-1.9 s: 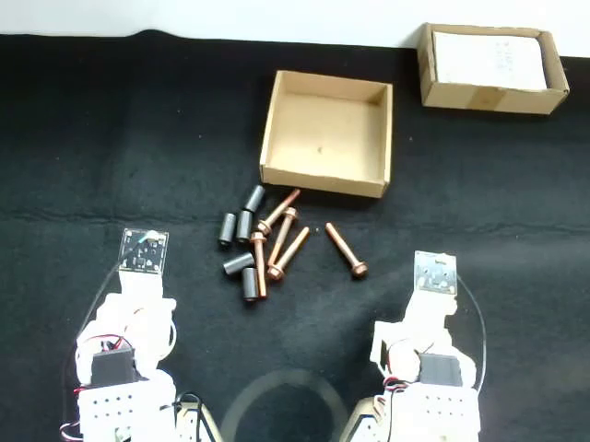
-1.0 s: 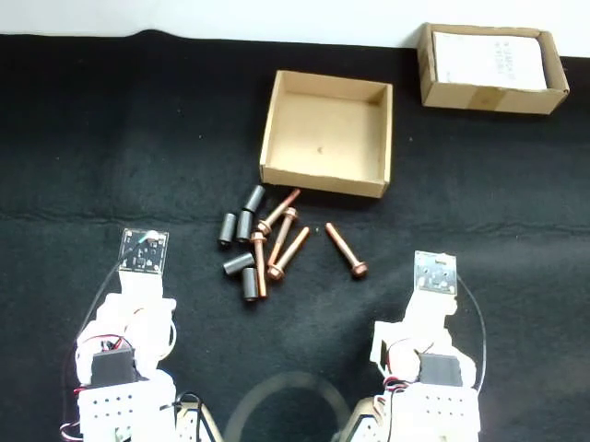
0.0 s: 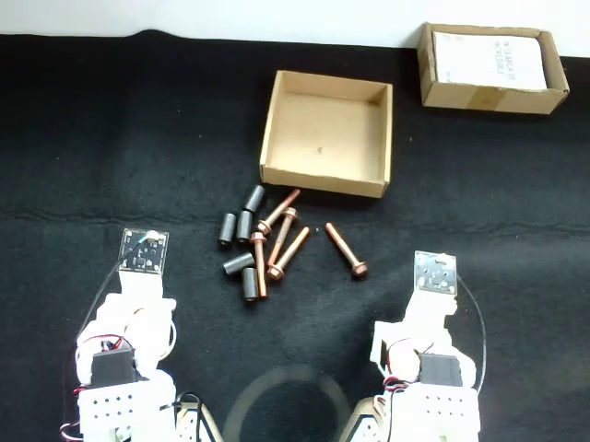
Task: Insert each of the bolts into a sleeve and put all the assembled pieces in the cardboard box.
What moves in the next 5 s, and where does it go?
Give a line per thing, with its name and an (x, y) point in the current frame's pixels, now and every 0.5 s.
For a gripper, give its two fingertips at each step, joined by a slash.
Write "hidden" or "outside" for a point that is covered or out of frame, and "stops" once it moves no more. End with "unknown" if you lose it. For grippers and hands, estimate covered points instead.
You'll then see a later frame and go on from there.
left gripper: (159, 318)/(149, 318) (159, 318)/(149, 318) (159, 318)/(149, 318) (157, 313)/(148, 313) (157, 304)/(147, 305) (167, 287)/(152, 292) (177, 270)/(156, 280) (185, 259)/(158, 274) (186, 272)/(149, 292) (184, 275)/(146, 297) (184, 275)/(145, 298)
right gripper: (405, 327)/(415, 329) (405, 327)/(415, 329) (405, 327)/(415, 329) (406, 320)/(417, 322) (401, 307)/(414, 308) (369, 290)/(387, 286) (337, 273)/(361, 264) (298, 266)/(325, 252) (241, 296)/(268, 274) stops

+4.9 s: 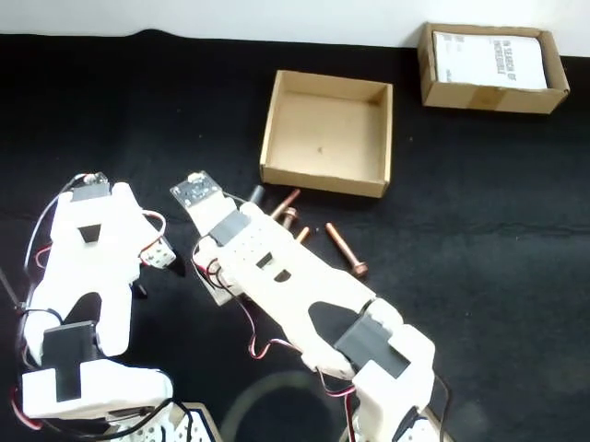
left gripper: (184, 275)/(146, 297) (181, 275)/(143, 298) (180, 275)/(143, 298) (180, 275)/(143, 298) (180, 274)/(144, 297) (181, 273)/(144, 295) (180, 287)/(137, 293) (224, 268)/(175, 244) (259, 288)/(245, 230) (302, 284)/(293, 233) (319, 276)/(317, 235)
right gripper: (238, 294)/(264, 275) (239, 294)/(264, 277) (245, 292)/(261, 279) (248, 290)/(262, 279) (277, 233)/(291, 225) (324, 152)/(341, 146) (490, 188)/(514, 192) (549, 298)/(567, 310) (588, 373)/(588, 394) (588, 407)/(588, 428) (588, 407)/(588, 428)

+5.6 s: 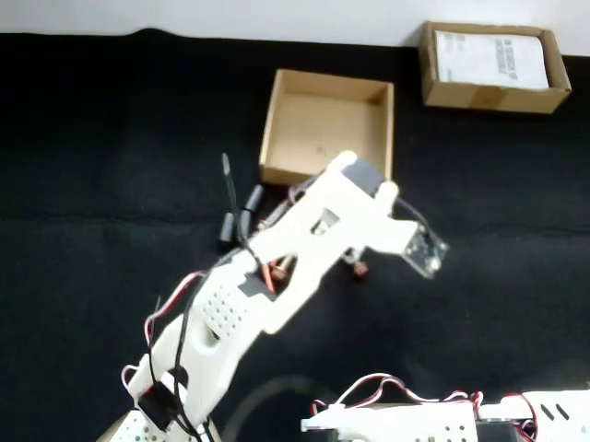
black sleeve: hidden hidden hidden hidden hidden hidden (404, 208) (373, 210) hidden hidden hidden
copper bolt: (347, 250) (347, 250) (347, 250) hidden hidden hidden (281, 138) (325, 146) (378, 168) (385, 170) (385, 169)
left gripper: (338, 266)/(347, 239) (340, 262)/(351, 245) (342, 255)/(352, 249) (349, 212)/(360, 204) (319, 186)/(319, 175) (289, 160)/(279, 145) (288, 147)/(273, 131) (332, 152)/(319, 139) (387, 164)/(373, 157) (395, 167)/(382, 159) (395, 167)/(381, 157)
right gripper: (588, 407)/(588, 428) (588, 405)/(588, 426) (588, 398)/(588, 419) (588, 350)/(588, 368) (519, 295)/(527, 308) (447, 240)/(464, 249) (392, 209)/(413, 213) (360, 212)/(381, 214) (348, 214)/(371, 216) stops

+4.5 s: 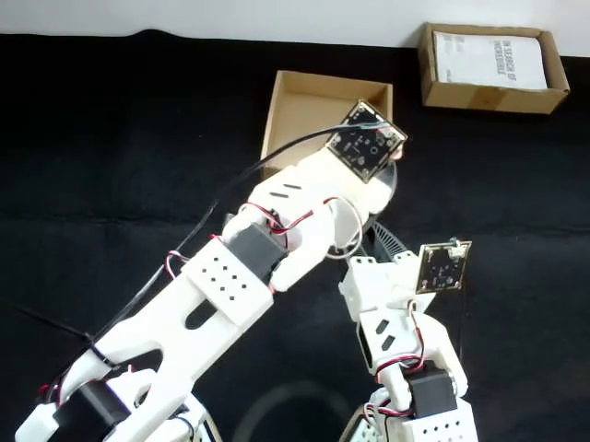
black sleeve: hidden hidden hidden hidden hidden (367, 210) (369, 188) (371, 150) (370, 113) (355, 75) hidden
copper bolt: (385, 170) (385, 169) (384, 167) (382, 170) (374, 183) (369, 202) (369, 188) (371, 152) (370, 116) (355, 81) (352, 87)
left gripper: (395, 167)/(382, 159) (395, 167)/(381, 157) (395, 164)/(380, 155) (391, 162)/(377, 157) (388, 179)/(368, 166) (399, 210)/(352, 168) (360, 229)/(298, 189) (290, 242)/(217, 224) (228, 248)/(150, 251) (204, 233)/(132, 246) (170, 223)/(106, 248)
right gripper: (348, 215)/(371, 217) (348, 215)/(371, 217) (350, 212)/(373, 215) (350, 212)/(373, 215) (351, 212)/(374, 215) (354, 211)/(377, 213) (357, 189)/(380, 191) (359, 153)/(382, 155) (358, 117)/(381, 118) (343, 79)/(366, 80) (343, 85)/(362, 86)

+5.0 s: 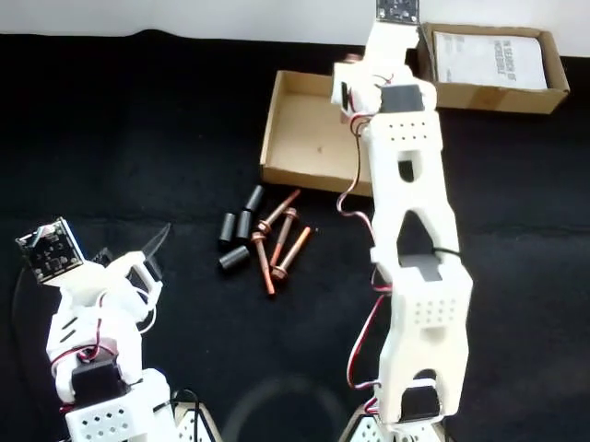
copper bolt: (352, 87) (355, 126) (360, 140) (360, 146) (357, 146) (356, 146) (356, 146) (356, 146) (356, 146) (357, 145) hidden
left gripper: (170, 223)/(106, 248) (173, 237)/(114, 261) (175, 240)/(116, 264) (167, 248)/(110, 275) (153, 260)/(99, 290) (145, 265)/(94, 297) stops
right gripper: (343, 85)/(362, 86) (346, 122)/(364, 121) (348, 127)/(373, 122) (315, 145)/(344, 140) (258, 172)/(290, 169) (237, 192)/(268, 191) (239, 199)/(267, 199) (245, 201)/(267, 204) (260, 194)/(276, 198) (266, 168)/(283, 172) (307, 112)/(327, 116)

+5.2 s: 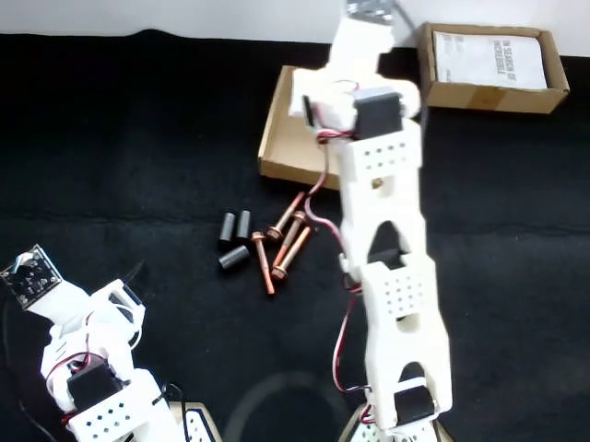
black sleeve: hidden (428, 37) (548, 66) hidden hidden hidden (579, 217) (547, 206) (506, 188) (496, 183) (498, 187)
left gripper: (143, 262)/(92, 297) (146, 262)/(94, 296) (154, 267)/(100, 297) (161, 272)/(100, 299) (167, 277)/(100, 301) (177, 281)/(99, 296) (193, 282)/(105, 287) (229, 283)/(136, 280) (264, 277)/(176, 267) (272, 270)/(201, 258) (275, 268)/(222, 254)
right gripper: (324, 89)/(345, 94) (406, 39)/(439, 47) (521, 61)/(562, 78) (547, 89)/(573, 108) (574, 117)/(584, 137) (588, 204)/(588, 224) (570, 232)/(588, 247) (527, 193)/(561, 207) (491, 176)/(520, 191) (483, 172)/(509, 187) (486, 175)/(511, 190)

